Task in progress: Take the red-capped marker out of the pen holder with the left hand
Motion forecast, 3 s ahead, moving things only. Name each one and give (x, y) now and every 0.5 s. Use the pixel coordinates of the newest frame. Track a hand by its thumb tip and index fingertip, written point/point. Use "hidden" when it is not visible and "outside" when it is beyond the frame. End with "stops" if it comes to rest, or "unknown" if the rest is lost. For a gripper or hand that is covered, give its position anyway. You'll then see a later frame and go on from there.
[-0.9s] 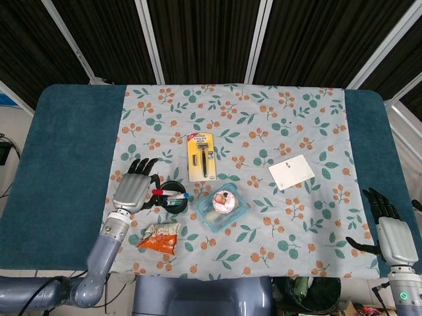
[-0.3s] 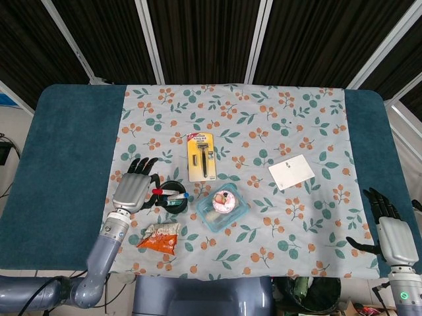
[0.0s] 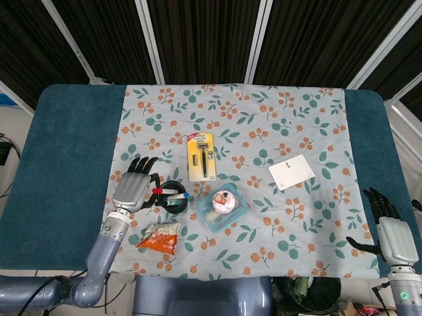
red-capped marker: (166, 191) (164, 188) (157, 172) (127, 168) (119, 180) (123, 196) (123, 196)
left hand: (156, 194)/(158, 187) (154, 190)/(156, 184) (145, 174)/(148, 167) (116, 171)/(118, 163) (114, 176)/(115, 159) (114, 186)/(115, 153) (93, 210)/(92, 162)

